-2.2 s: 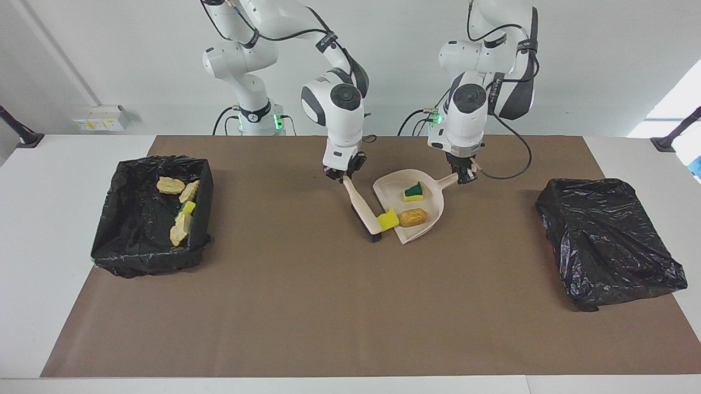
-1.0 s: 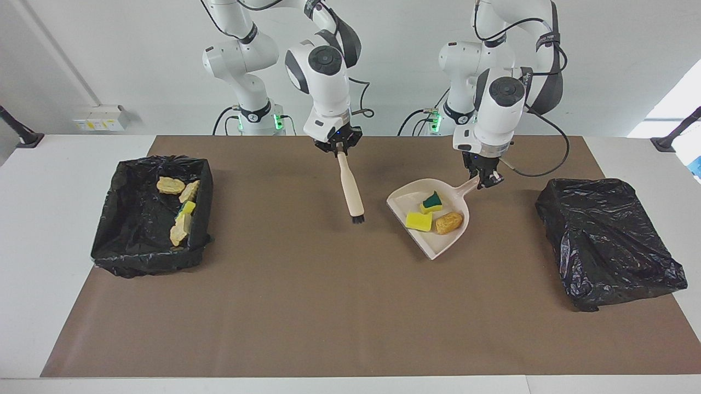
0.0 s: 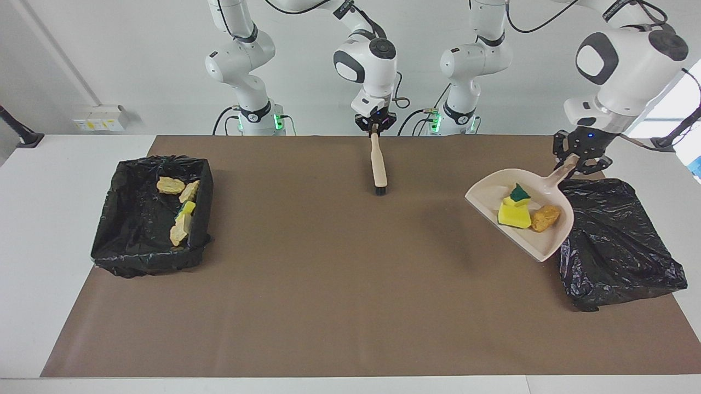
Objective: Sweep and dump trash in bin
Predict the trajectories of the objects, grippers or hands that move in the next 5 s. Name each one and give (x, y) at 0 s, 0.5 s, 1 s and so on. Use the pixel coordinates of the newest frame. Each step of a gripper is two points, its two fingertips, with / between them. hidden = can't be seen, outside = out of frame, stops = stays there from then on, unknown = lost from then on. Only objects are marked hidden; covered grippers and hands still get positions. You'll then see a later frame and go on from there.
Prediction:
beige dustpan: (525, 209) (607, 211) (634, 204) (641, 200) (636, 202) (640, 202) (648, 202) (650, 207) (637, 210) (612, 212) (584, 217)
yellow sponge piece: (514, 214) (598, 217) (622, 210) (625, 208) (609, 212) (596, 214) (593, 212) (592, 212) (593, 212) (594, 212) hidden
green and yellow sponge piece: (517, 196) (596, 197) (625, 191) (631, 188) (623, 193) (622, 196) (615, 209) (593, 224) (580, 228) (580, 228) hidden
golden brown nugget: (545, 218) (631, 219) (657, 212) (660, 209) (639, 220) (615, 234) (605, 240) (601, 242) (601, 242) (601, 242) hidden
robot's left gripper: (559, 170)/(569, 177) (635, 169)/(648, 176) (679, 159)/(692, 166) (695, 153)/outside outside outside outside outside outside (666, 157)/(680, 164) (602, 156)/(616, 161)
robot's right gripper: (371, 136)/(378, 136) (357, 133)/(377, 132) (318, 131)/(349, 126) (256, 147)/(291, 138) (203, 157)/(241, 152) (177, 163)/(217, 161) (150, 143)/(190, 143) (146, 129)/(184, 131) stops

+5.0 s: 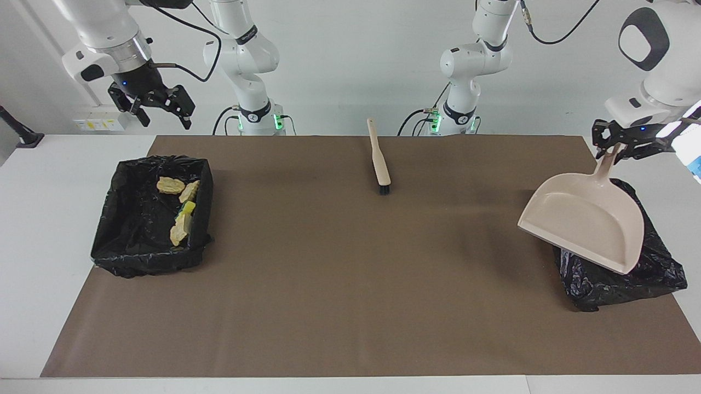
beige dustpan: (586, 217) (507, 237) (434, 254) (386, 261) (371, 259) stops
robot's left gripper: (605, 156)/(618, 161) (513, 174)/(525, 177) (424, 200)/(435, 201) (388, 211)/(398, 212) (370, 210)/(379, 212) (368, 210)/(390, 213) (410, 207)/(442, 206) (483, 184)/(516, 185) (522, 159)/(557, 159) (530, 141)/(567, 141) (535, 138)/(572, 138)

